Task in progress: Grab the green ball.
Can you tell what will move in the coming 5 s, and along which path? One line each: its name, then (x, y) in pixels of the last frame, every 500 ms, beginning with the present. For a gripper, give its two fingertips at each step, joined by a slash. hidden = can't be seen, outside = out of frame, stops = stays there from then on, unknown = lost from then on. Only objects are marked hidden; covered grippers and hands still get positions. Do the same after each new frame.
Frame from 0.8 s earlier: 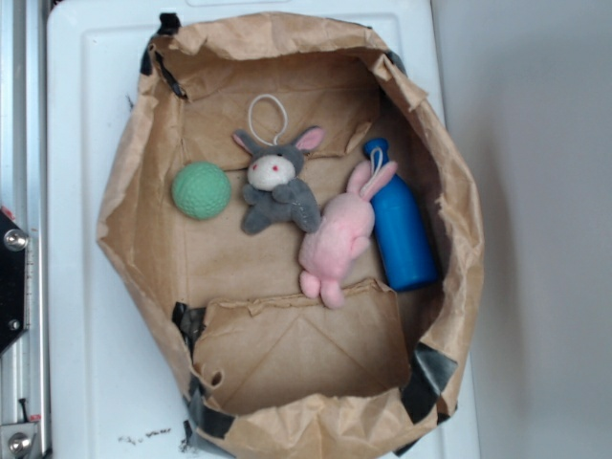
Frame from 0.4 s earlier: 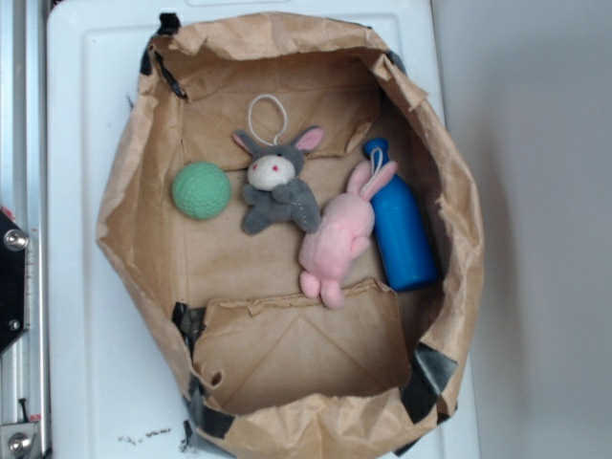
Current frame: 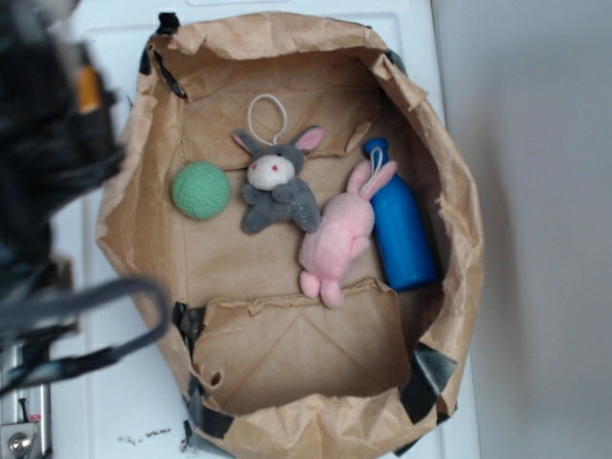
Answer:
green ball: (201, 190) (201, 190) (201, 190) (201, 190) (199, 193) (196, 197) (196, 200) (198, 204) (211, 210) (219, 212) (218, 213)
robot's right gripper: (83, 122)/(97, 278) (254, 25)/(239, 142) (254, 20)/(239, 135) (241, 62)/(225, 172) (271, 109)/(252, 201) (278, 79)/(264, 164) (245, 104)/(241, 186) (233, 123)/(231, 202) (248, 132)/(246, 209) (257, 143)/(255, 217) (253, 156)/(254, 204)

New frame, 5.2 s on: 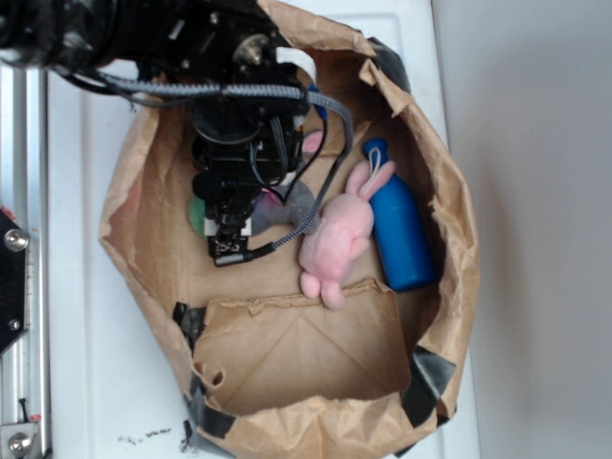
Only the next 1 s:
green ball: (216, 213) (204, 190) (200, 169)
robot's right gripper: (249, 160)/(250, 204) (238, 155)/(240, 193) (252, 109)/(256, 159)

